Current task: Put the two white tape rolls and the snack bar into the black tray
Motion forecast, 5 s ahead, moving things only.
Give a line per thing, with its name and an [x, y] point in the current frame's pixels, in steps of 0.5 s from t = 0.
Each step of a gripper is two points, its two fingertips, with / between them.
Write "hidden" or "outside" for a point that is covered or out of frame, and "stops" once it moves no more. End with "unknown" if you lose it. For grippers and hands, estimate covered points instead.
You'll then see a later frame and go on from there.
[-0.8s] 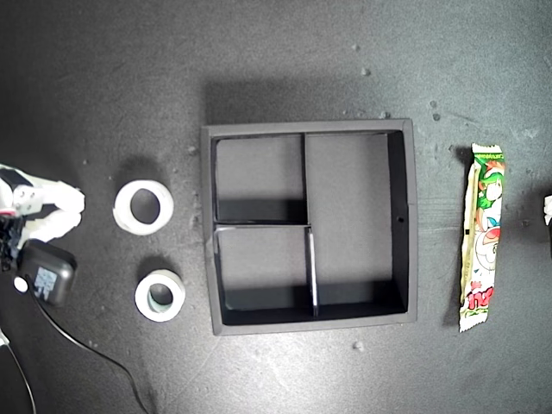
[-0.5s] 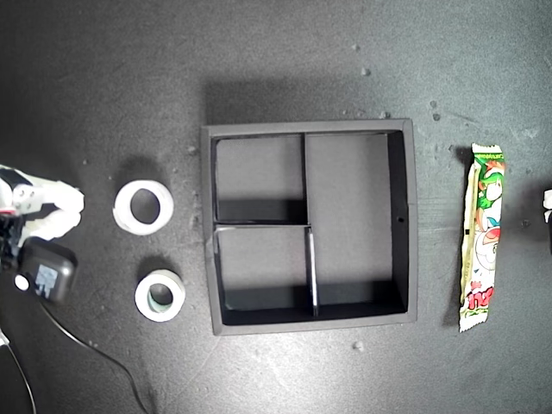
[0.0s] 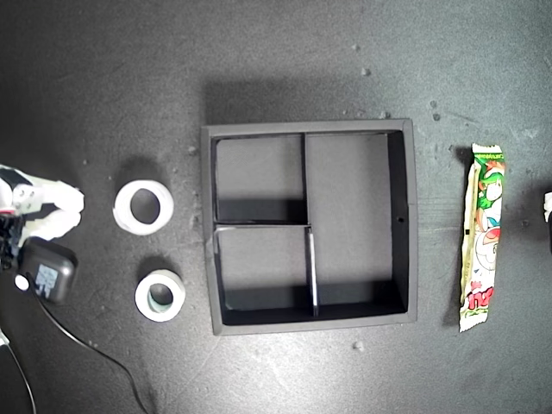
wide white tape roll: [143, 207] [143, 207] [143, 207] [143, 207] [143, 207] [143, 205] [151, 202] [203, 195] [254, 189] [257, 186] [256, 178]
colorful wrapped snack bar: [481, 237] [481, 237] [481, 237] [481, 237] [481, 237] [481, 237] [485, 239] [471, 276] [441, 303] [381, 264] [368, 252]
robot's left gripper: [72, 214]/[72, 213] [98, 219]/[98, 219] [145, 255]/[145, 255] [128, 253]/[137, 238] [125, 240]/[135, 225] [137, 225]/[145, 211] [137, 211]/[139, 209] [218, 233]/[220, 231] [235, 209]/[236, 207] [236, 209]/[238, 207] [236, 209]/[253, 192]
robot's right gripper: [550, 214]/[550, 213] [533, 195]/[533, 194] [508, 173]/[508, 172] [499, 196]/[495, 182] [504, 245]/[487, 231] [505, 260]/[484, 249] [490, 247]/[470, 236] [492, 268]/[485, 265] [420, 301]/[412, 302] [372, 268]/[364, 268] [376, 270]/[327, 272]

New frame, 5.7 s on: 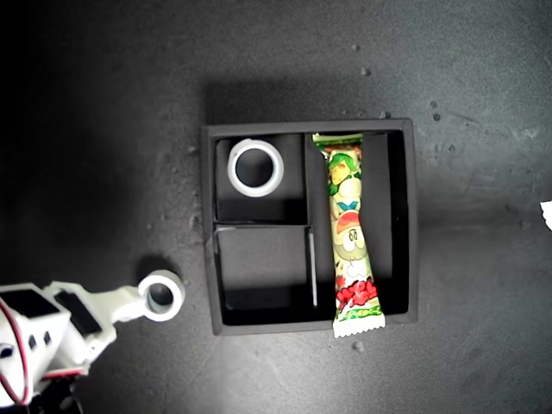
small white tape roll: [160, 296] [157, 292] [154, 288] [152, 285] [208, 283] [260, 283] [251, 285] stops
robot's left gripper: [121, 316]/[135, 299] [151, 338]/[163, 324] [148, 326]/[160, 312] [145, 301]/[152, 292] [166, 324]/[168, 322] [246, 302]/[249, 300] [244, 304]/[266, 285] [120, 259]/[121, 259] [74, 204]/[74, 204] stops
robot's right gripper: [543, 221]/[543, 221] [530, 217]/[530, 217] [517, 233]/[517, 233] [514, 238]/[514, 238] [535, 213]/[535, 213] [550, 228]/[549, 228] [550, 227]/[550, 227] [550, 228]/[550, 228] [550, 228]/[550, 228] [545, 223]/[545, 223] [544, 200]/[544, 200]

